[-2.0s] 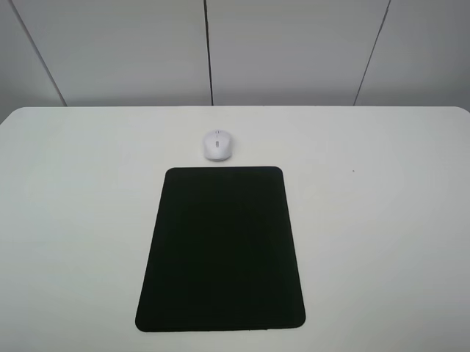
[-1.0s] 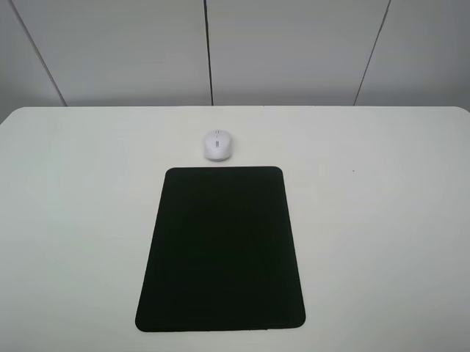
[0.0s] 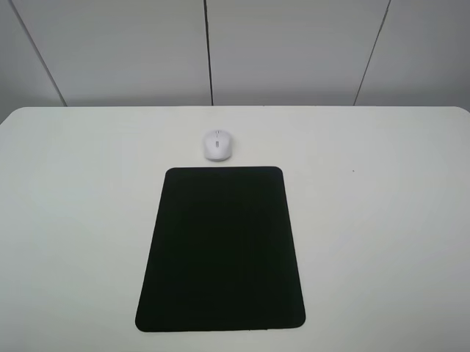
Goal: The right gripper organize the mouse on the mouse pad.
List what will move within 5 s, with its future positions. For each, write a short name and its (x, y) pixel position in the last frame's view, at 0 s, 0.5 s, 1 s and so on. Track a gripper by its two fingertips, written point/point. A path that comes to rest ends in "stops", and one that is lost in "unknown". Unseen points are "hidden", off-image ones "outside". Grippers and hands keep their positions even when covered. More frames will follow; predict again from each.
right gripper: outside outside (348, 121)/(401, 115) (295, 125)/(343, 120) (243, 128)/(285, 124) (208, 132)/(247, 129) (202, 137)/(240, 134) (200, 140)/(238, 137) (201, 146)/(238, 142) (202, 149)/(239, 144) (204, 151)/(240, 145)

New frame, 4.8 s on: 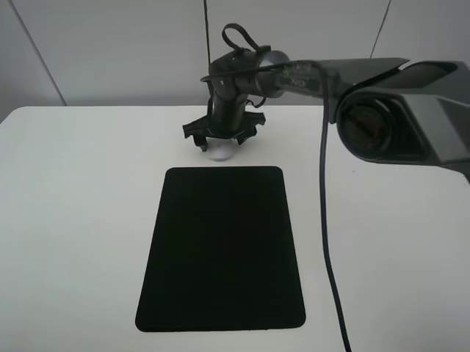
white computer mouse: (220, 145) (220, 145) (223, 144) (225, 140) (229, 128) (234, 124) (238, 146) (228, 192) (228, 211) (228, 215) (226, 219)
right gripper: (204, 151)/(239, 144) (205, 152)/(240, 145) (207, 151)/(238, 145) (210, 147)/(239, 141) (213, 135)/(243, 130) (217, 131)/(250, 126) (220, 155)/(256, 151) (209, 203)/(247, 198) (209, 220)/(248, 215) (208, 224)/(247, 220) (207, 228)/(246, 223)

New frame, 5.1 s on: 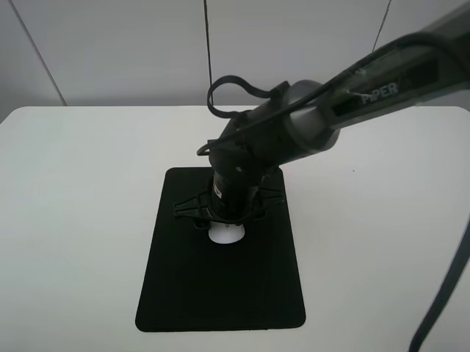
right gripper: (206, 228)/(245, 224) (205, 229)/(247, 225) (200, 227)/(255, 221) (205, 198)/(270, 191) (263, 172)/(317, 168) (360, 156)/(413, 154) outside outside outside outside outside

